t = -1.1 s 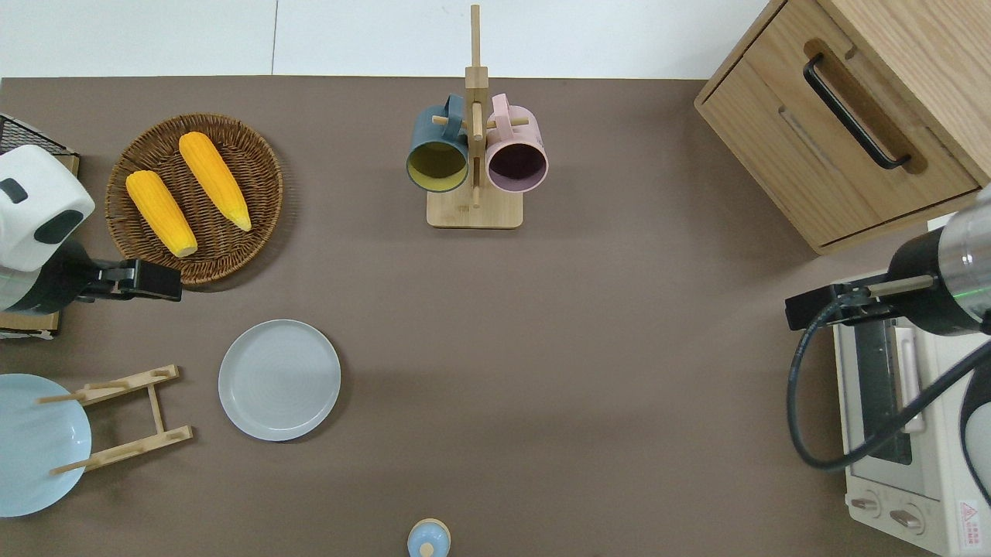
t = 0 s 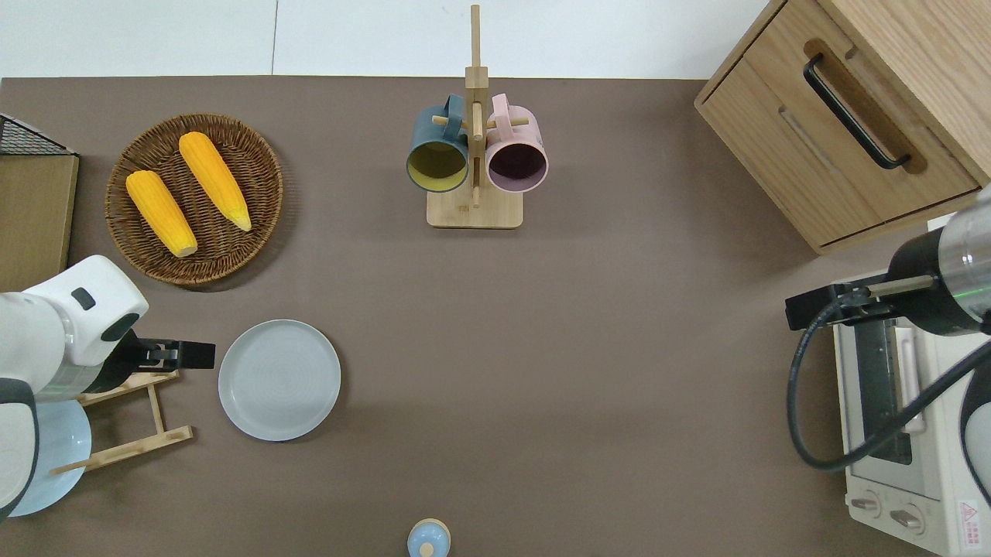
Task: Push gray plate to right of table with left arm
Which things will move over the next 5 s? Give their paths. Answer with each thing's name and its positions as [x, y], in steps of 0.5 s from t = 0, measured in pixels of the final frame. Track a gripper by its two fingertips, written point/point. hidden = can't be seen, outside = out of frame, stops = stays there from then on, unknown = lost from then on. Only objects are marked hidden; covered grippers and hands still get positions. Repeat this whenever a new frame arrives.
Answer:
gray plate: [279, 379] [279, 379] [279, 379] [279, 379] [279, 379] [279, 379] [281, 380] [282, 381] [292, 380] [354, 378] [429, 384]
left gripper: [214, 347]/[214, 365] [229, 362]/[229, 378] [251, 378]/[251, 391] [251, 385]/[251, 399] [261, 386]/[261, 400] [263, 385]/[263, 399] [253, 384]/[253, 398] [247, 383]/[247, 397] [256, 382]/[256, 396] [321, 379]/[321, 392] [403, 385]/[403, 399]

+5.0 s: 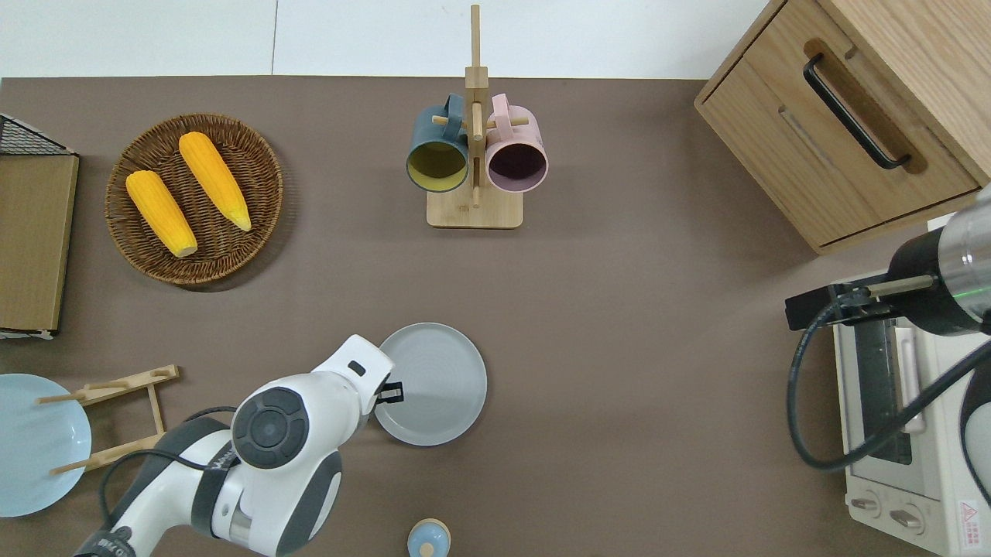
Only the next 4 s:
gray plate: [429, 384] [499, 382] [573, 375] [615, 370] [627, 368] stops
left gripper: [403, 385]/[403, 399] [480, 385]/[481, 398] [558, 379]/[560, 390] [604, 374]/[605, 386] [616, 373]/[618, 384] [596, 355]/[597, 369] [523, 341]/[523, 358] [425, 331]/[425, 350] [353, 323]/[353, 344]

